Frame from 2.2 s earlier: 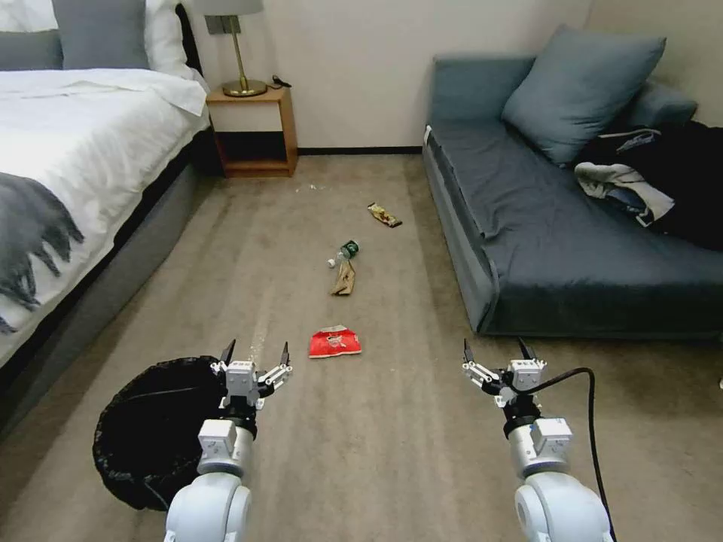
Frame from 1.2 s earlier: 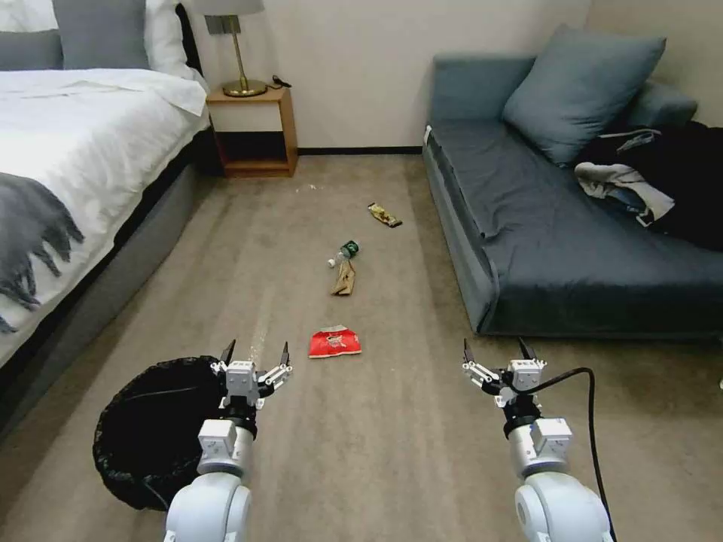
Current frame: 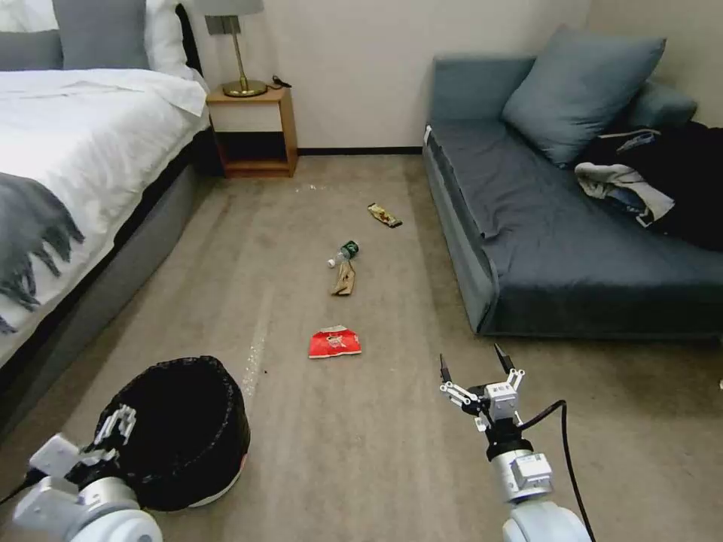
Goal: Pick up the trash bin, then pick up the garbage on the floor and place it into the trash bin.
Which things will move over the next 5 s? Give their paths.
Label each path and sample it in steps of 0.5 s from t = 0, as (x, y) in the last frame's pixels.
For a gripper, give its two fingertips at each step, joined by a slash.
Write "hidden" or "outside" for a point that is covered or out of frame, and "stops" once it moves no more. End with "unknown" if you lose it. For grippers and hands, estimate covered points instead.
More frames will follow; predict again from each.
black-lined trash bin: (172, 434) (172, 434) (172, 434) (172, 432) (179, 422) (187, 412) (189, 406) (182, 407) (176, 407) (172, 410) (169, 413)
red wrapper: (334, 343) (334, 343) (334, 343) (334, 343) (334, 343) (334, 343) (333, 358) (330, 395) (326, 432) stops
brown paper bag: (343, 279) (343, 279) (343, 279) (343, 279) (343, 279) (343, 279) (343, 288) (340, 312) (338, 336) stops
plastic bottle with green label: (345, 253) (345, 253) (345, 253) (345, 253) (345, 253) (345, 253) (344, 261) (342, 281) (339, 301) stops
yellow snack wrapper: (384, 215) (384, 215) (384, 215) (384, 215) (384, 215) (384, 215) (384, 220) (385, 235) (385, 249) stops
robot's left gripper: (64, 451)/(115, 399) (91, 501)/(133, 442) (109, 486)/(139, 443) (118, 469)/(126, 458) (101, 412)/(104, 410) (146, 384)/(150, 384) (118, 392)/(121, 392) (116, 394)/(120, 394) (122, 394)/(126, 393) (115, 397)/(119, 397) (113, 400)/(117, 400)
robot's right gripper: (495, 347)/(442, 357) (488, 351)/(436, 362) (485, 354)/(433, 365) (479, 354)/(428, 364) (482, 353)/(431, 358) (493, 346)/(439, 353) (482, 349)/(429, 358) (481, 350)/(429, 359) (474, 351)/(423, 365) (414, 371)/(378, 400) (360, 386)/(336, 419)

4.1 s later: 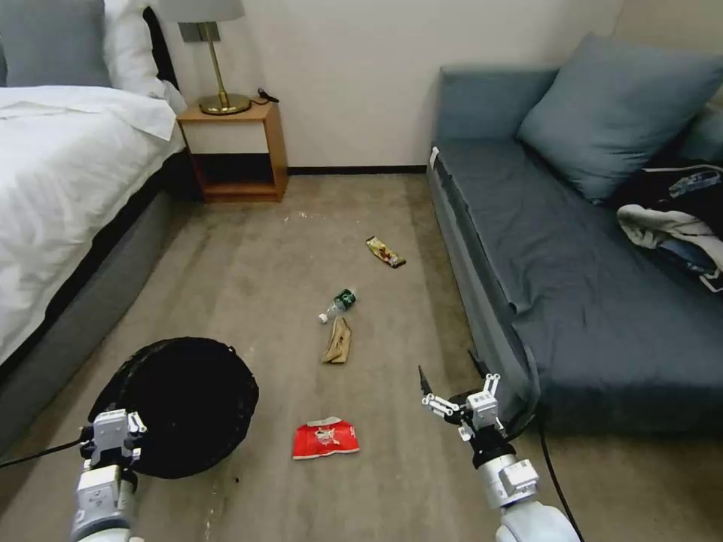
red wrapper: (325, 439) (326, 436) (327, 434) (328, 436) (330, 435) (321, 385) (227, 384) (208, 394) (206, 412) (204, 424) (201, 421)
robot's right gripper: (469, 353)/(420, 370) (401, 375)/(367, 405) (353, 385)/(330, 417) (346, 406)/(331, 432) (343, 419)/(339, 426) (336, 381)/(336, 381) (253, 375)/(253, 375) (225, 391)/(224, 391) (222, 376)/(207, 398) (299, 319)/(267, 357) (445, 313)/(399, 332)

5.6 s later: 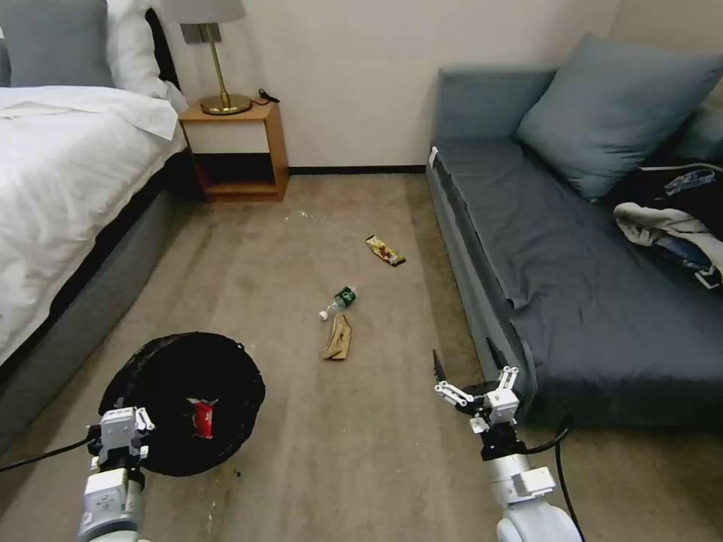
brown paper bag: (338, 338) (337, 349) (335, 393) (333, 444) (332, 462) (332, 462) (334, 464) (336, 467) (338, 469) (274, 408) (233, 390)
plastic bottle with green label: (339, 302) (339, 311) (337, 346) (335, 388) (335, 403) stops
yellow snack wrapper: (385, 251) (385, 257) (388, 280) (392, 308) (394, 318) stops
robot's right gripper: (493, 340)/(440, 352) (472, 341)/(420, 355) (471, 339)/(420, 353) (439, 337)/(390, 357) (379, 379)/(343, 407) (360, 421)/(327, 446) (352, 427)/(320, 452) (350, 437)/(329, 454) (342, 452)/(338, 455) (300, 383)/(300, 383) (222, 382)/(222, 382)

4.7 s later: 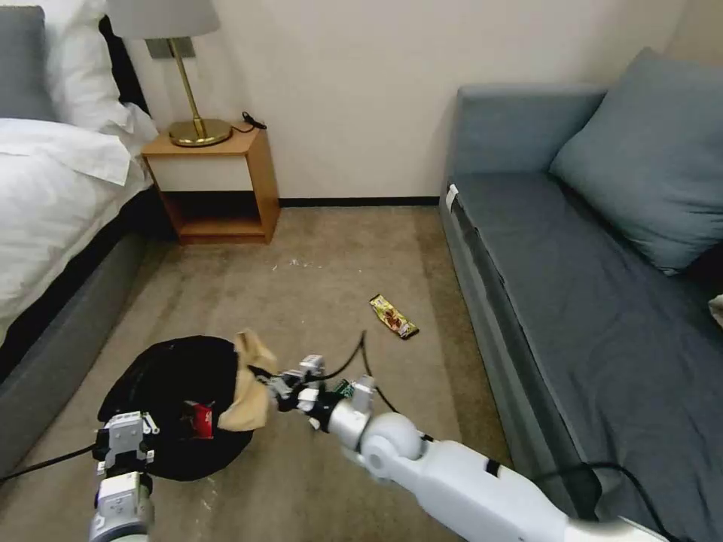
black-lined trash bin: (181, 408) (183, 403) (183, 401) (181, 404) (187, 405) (193, 403) (191, 400) (179, 393) (172, 391) (169, 397) (170, 399)
red wrapper: (200, 420) (203, 414) (204, 412) (203, 415) (208, 416) (217, 417) (225, 413) (211, 409) (202, 405) (197, 413) (197, 415)
brown paper bag: (249, 384) (223, 394) (210, 387) (216, 381) (225, 381) (224, 377) (214, 369) (200, 364) (194, 361) (193, 368) (194, 369)
plastic bottle with green label: (336, 402) (336, 402) (336, 402) (336, 402) (336, 402) (336, 402) (336, 402) (336, 402) (336, 402) (333, 416) (333, 442)
yellow snack wrapper: (394, 317) (394, 317) (394, 317) (394, 317) (394, 317) (394, 317) (394, 317) (394, 317) (394, 317) (393, 325) (395, 341)
robot's left gripper: (132, 392)/(135, 391) (134, 385)/(138, 384) (134, 383)/(138, 382) (134, 385)/(137, 384) (134, 389)/(137, 388) (131, 397)/(134, 396) (130, 414)/(132, 412) (110, 399)/(113, 397) (103, 395)/(106, 394) stops
robot's right gripper: (259, 367)/(259, 368) (213, 387)/(213, 387) (210, 376)/(201, 382) (233, 357)/(199, 375) (217, 336)/(174, 375) (310, 313)/(271, 340) (363, 312)/(324, 334) (374, 327)/(336, 354) (380, 333)/(342, 359) (377, 342)/(340, 369) (359, 341)/(325, 372)

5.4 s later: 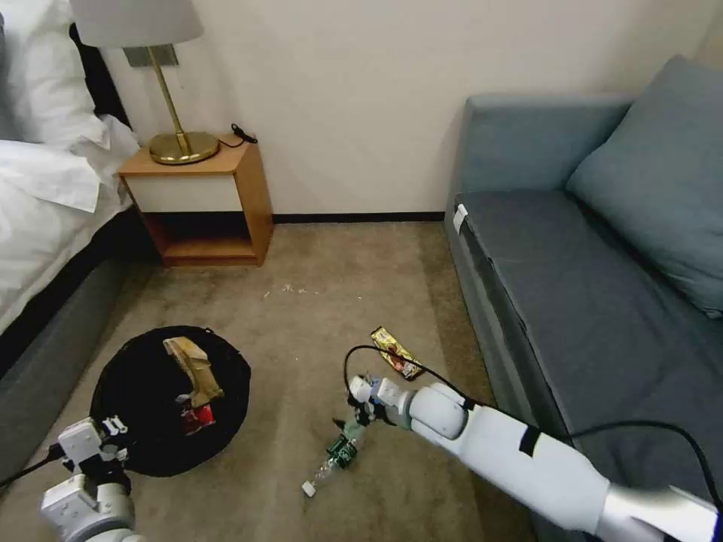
black-lined trash bin: (171, 401) (171, 400) (172, 400) (173, 401) (174, 401) (174, 401) (177, 402) (183, 403) (189, 400) stops
red wrapper: (197, 416) (197, 414) (198, 415) (199, 416) (200, 417) (200, 417) (203, 418) (207, 419) (214, 415) (219, 411) (218, 411)
brown paper bag: (195, 370) (194, 369) (196, 370) (197, 371) (198, 371) (198, 371) (201, 372) (206, 374) (211, 369) (214, 366) (208, 368)
plastic bottle with green label: (333, 463) (333, 463) (330, 461) (327, 459) (326, 459) (327, 460) (314, 422) (291, 358) (231, 368) (182, 383) (181, 413)
robot's left gripper: (102, 402)/(105, 400) (101, 403)/(104, 401) (105, 402)/(108, 401) (106, 403)/(109, 401) (105, 405)/(108, 403) (106, 402)/(109, 401) (108, 403)/(111, 401) (116, 405)/(119, 403) (126, 401)/(129, 400) stops
robot's right gripper: (353, 386)/(336, 426) (351, 411)/(351, 455) (348, 427)/(354, 464) (337, 429)/(340, 465) (329, 431)/(298, 464) (339, 439)/(312, 467) (335, 450)/(326, 461) (299, 355)/(293, 360) (206, 382)/(199, 391) (203, 375)/(186, 394) (224, 354)/(189, 396)

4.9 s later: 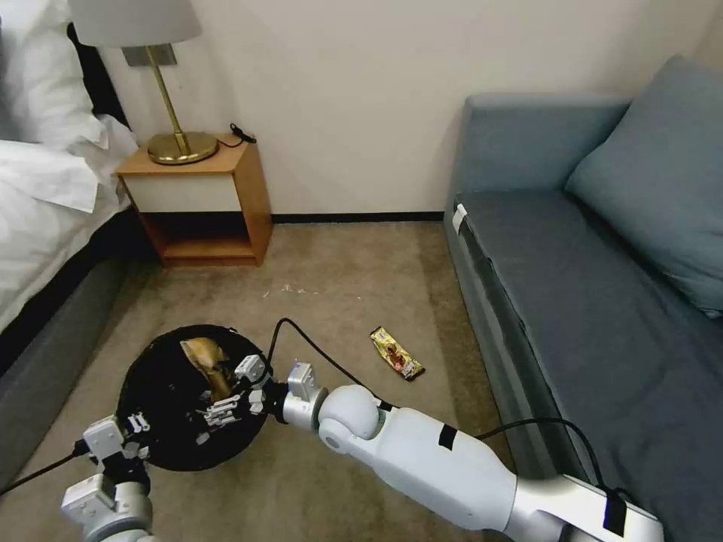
plastic bottle with green label: (183, 413) (173, 414) (171, 414) stops
yellow snack wrapper: (396, 353) (396, 353) (396, 353) (397, 359) (400, 388) (404, 418) (404, 426) (404, 425) (404, 425) (402, 421) (400, 417)
robot's left gripper: (129, 398)/(132, 396) (124, 399)/(127, 397) (119, 400)/(122, 398) (117, 399)/(121, 398) (116, 398)/(119, 397) (115, 398)/(119, 397) (115, 397)/(118, 395) (115, 391)/(118, 390) (119, 394)/(122, 392) stops
robot's right gripper: (220, 365)/(188, 402) (271, 309)/(233, 345) (400, 286)/(356, 307) (486, 326)/(437, 339) (476, 325)/(427, 339) (459, 327)/(413, 343) (406, 349)/(370, 369) (409, 406)/(382, 431) (415, 408)/(389, 432) (410, 419)/(398, 430) (389, 412)/(389, 412)

